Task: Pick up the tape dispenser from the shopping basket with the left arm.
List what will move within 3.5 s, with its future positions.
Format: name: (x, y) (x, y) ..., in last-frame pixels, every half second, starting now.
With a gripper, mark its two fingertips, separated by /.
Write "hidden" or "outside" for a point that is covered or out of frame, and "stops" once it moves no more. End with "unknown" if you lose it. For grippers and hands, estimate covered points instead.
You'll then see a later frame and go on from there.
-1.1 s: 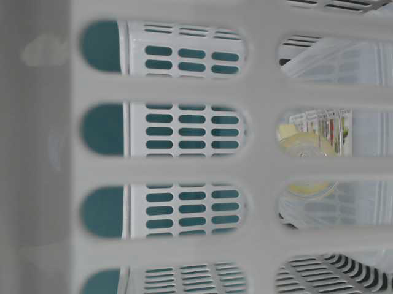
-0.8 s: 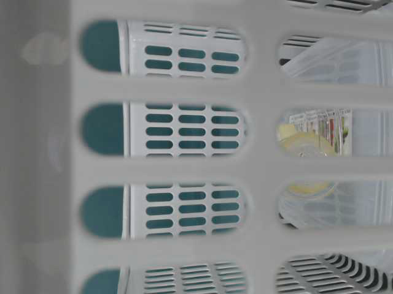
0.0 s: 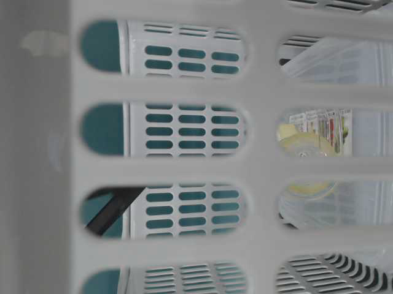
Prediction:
clear tape dispenser with yellow tape: (309, 152) (309, 152) (308, 154) (150, 140) (79, 130) (87, 127) (93, 128) (95, 129)
black robot gripper: (154, 165)/(154, 178) (249, 144)/(237, 192) (314, 157)/(306, 179) (152, 149)/(146, 165) (83, 143)/(77, 154) (92, 138)/(87, 149) (98, 139)/(93, 150) (101, 140)/(95, 151)

